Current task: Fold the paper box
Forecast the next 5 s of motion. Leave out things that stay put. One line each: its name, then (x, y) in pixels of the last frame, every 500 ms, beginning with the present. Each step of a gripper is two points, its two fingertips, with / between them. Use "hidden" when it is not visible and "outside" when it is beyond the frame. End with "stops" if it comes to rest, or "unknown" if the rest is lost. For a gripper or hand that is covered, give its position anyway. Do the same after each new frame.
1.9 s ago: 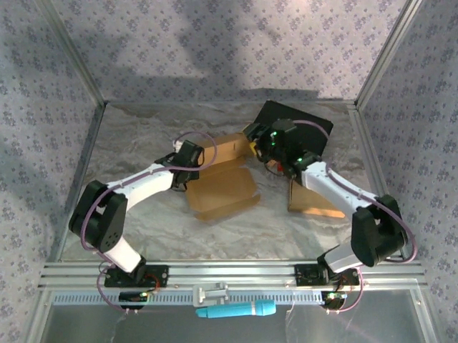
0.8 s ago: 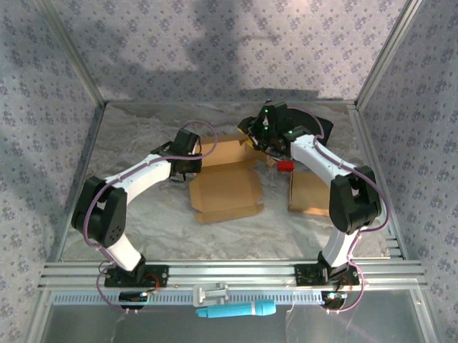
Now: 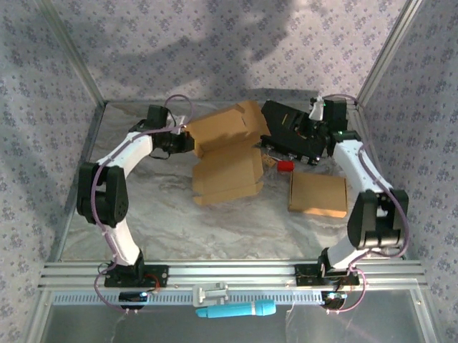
brown cardboard box: (228, 153) (230, 148) (229, 149) (230, 150) (230, 151) (229, 163) (226, 177) (220, 187) (223, 187) stops
robot's left gripper: (194, 147)/(195, 147) (201, 146)/(202, 146) (201, 145)/(202, 145) (200, 145)/(201, 145) (200, 145)/(201, 145) (201, 151)/(201, 151) (194, 167)/(195, 167) (190, 170)/(191, 170) stops
robot's right gripper: (283, 121)/(290, 125) (263, 115)/(267, 117) (259, 117)/(264, 119) (252, 120)/(257, 121) (249, 127)/(256, 127) (243, 126)/(253, 122) (244, 152)/(252, 149) (244, 171)/(250, 168) (242, 166)/(249, 163) (242, 162)/(248, 159) (244, 158)/(247, 157)

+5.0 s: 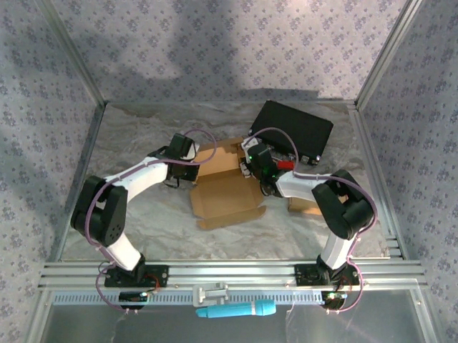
robot's left gripper: (192, 172)/(193, 172) (193, 172)/(194, 172) (194, 172)/(194, 172) (195, 172)/(197, 173) (199, 173)/(203, 173) (198, 166)/(201, 166) (199, 165)/(200, 165) (196, 164)/(197, 164) (196, 165)/(198, 165) (192, 166)/(193, 166) (188, 163)/(199, 162)
robot's right gripper: (244, 158)/(247, 157) (244, 154)/(249, 153) (246, 151)/(247, 151) (249, 158)/(250, 157) (254, 163)/(254, 163) (253, 164)/(253, 164) (253, 164)/(253, 164) (250, 164)/(250, 164) stops

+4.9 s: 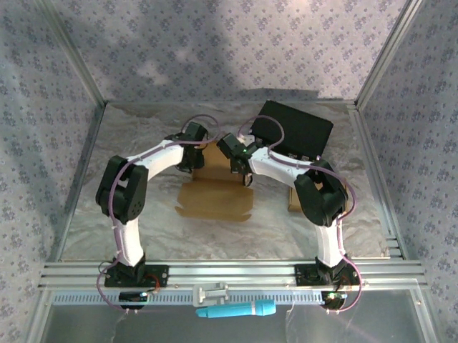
brown cardboard box: (215, 183) (218, 182) (217, 174) (218, 172) (221, 179) (219, 182) (215, 179) (224, 177) (230, 176) stops
robot's left gripper: (188, 164)/(197, 163) (192, 157)/(201, 156) (186, 156)/(197, 155) (154, 148)/(167, 143) (148, 182)/(157, 178) (170, 198)/(176, 194) (184, 182)/(190, 177) (194, 173)/(200, 168) (197, 166)/(203, 161) (198, 163)/(204, 158) (183, 159)/(193, 153)
robot's right gripper: (247, 164)/(247, 164) (247, 163)/(248, 163) (248, 163)/(248, 163) (254, 176)/(254, 176) (251, 196)/(251, 196) (244, 205)/(244, 205) (234, 190)/(240, 199) (222, 153)/(235, 159) (198, 146)/(210, 147) (200, 151)/(209, 152) (210, 147)/(211, 147)

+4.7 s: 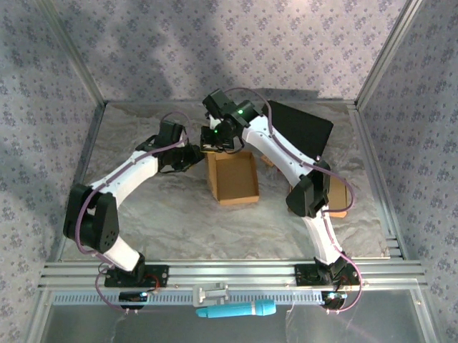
brown cardboard box: (233, 176) (230, 175) (227, 175) (231, 174) (235, 172) (236, 171) (236, 170) (235, 169) (233, 167) (226, 161) (217, 152)
robot's left gripper: (196, 163)/(203, 158) (168, 158)/(179, 152) (166, 178)/(178, 174) (176, 181)/(187, 179) (185, 169)/(198, 170) (191, 162)/(202, 163) (195, 162)/(204, 162) (198, 158)/(203, 158) (201, 157)/(202, 157) (195, 144)/(195, 144) (191, 137)/(191, 137)
robot's right gripper: (204, 150)/(207, 150) (216, 143)/(216, 143) (230, 140)/(230, 140) (241, 135)/(243, 142) (271, 126)/(280, 128) (272, 149)/(280, 148) (263, 146)/(270, 144) (262, 146)/(266, 145) (260, 144)/(261, 144) (250, 140)/(250, 140) (241, 135)/(241, 135)

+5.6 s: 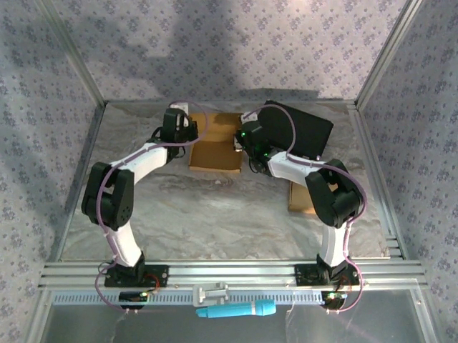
brown cardboard box: (216, 142) (214, 142) (217, 146) (220, 151) (223, 155) (223, 159) (224, 167) (224, 181) (222, 185) stops
robot's left gripper: (192, 126)/(192, 126) (191, 134)/(191, 134) (193, 138)/(193, 138) (200, 140)/(200, 140) (201, 141)/(201, 141) (201, 146)/(201, 146) (203, 148)/(203, 148) (197, 179)/(202, 179) (191, 189)/(199, 188) (189, 193)/(199, 189) (174, 148)/(184, 141)
robot's right gripper: (240, 131)/(240, 131) (237, 134)/(238, 134) (238, 144)/(242, 143) (233, 152)/(245, 153) (259, 115)/(272, 122) (254, 135)/(264, 144) (244, 151)/(253, 159) (242, 170)/(249, 175) (243, 169)/(250, 174) (248, 169)/(256, 175) (246, 170)/(254, 177)

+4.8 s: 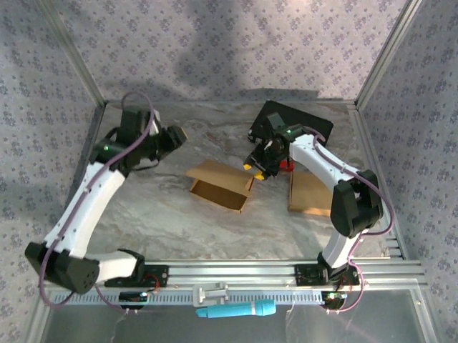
brown cardboard box: (221, 185) (221, 185) (222, 185) (222, 186) (224, 188) (226, 191) (227, 192) (227, 193) (228, 195) (229, 198) (230, 200)
robot's left gripper: (174, 147)/(184, 139) (187, 160)/(195, 154) (196, 169)/(201, 166) (198, 181)/(201, 179) (196, 186)/(202, 182) (193, 190)/(202, 187) (194, 194)/(203, 190) (198, 192)/(203, 190) (200, 192)/(204, 190) (202, 196)/(205, 195) (202, 199)/(205, 198)
robot's right gripper: (247, 169)/(255, 176) (245, 177)/(254, 185) (243, 179)/(250, 186) (246, 182)/(251, 186) (250, 188)/(255, 191) (250, 190)/(259, 195) (251, 187)/(260, 191) (251, 189)/(258, 192) (251, 189)/(255, 191) (253, 193)/(255, 194) (253, 195)/(256, 196)

